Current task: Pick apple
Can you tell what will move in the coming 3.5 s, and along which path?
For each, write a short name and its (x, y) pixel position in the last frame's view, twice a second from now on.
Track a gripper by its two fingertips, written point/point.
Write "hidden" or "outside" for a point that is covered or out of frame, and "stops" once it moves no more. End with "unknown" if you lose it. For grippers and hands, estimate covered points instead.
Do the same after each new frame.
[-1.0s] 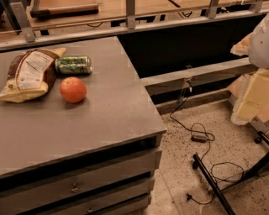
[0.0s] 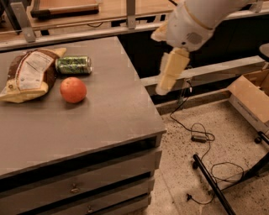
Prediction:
red apple: (73, 90) (73, 90) (73, 90) (73, 90) (73, 90) (72, 90) (72, 83) (73, 77)
robot gripper: (161, 92)/(153, 37) (116, 94)/(105, 44) (71, 95)/(57, 51) (71, 106)/(60, 66) (74, 110)/(67, 79) (74, 105)/(69, 82) (75, 97)/(70, 74) (76, 91)/(71, 68)

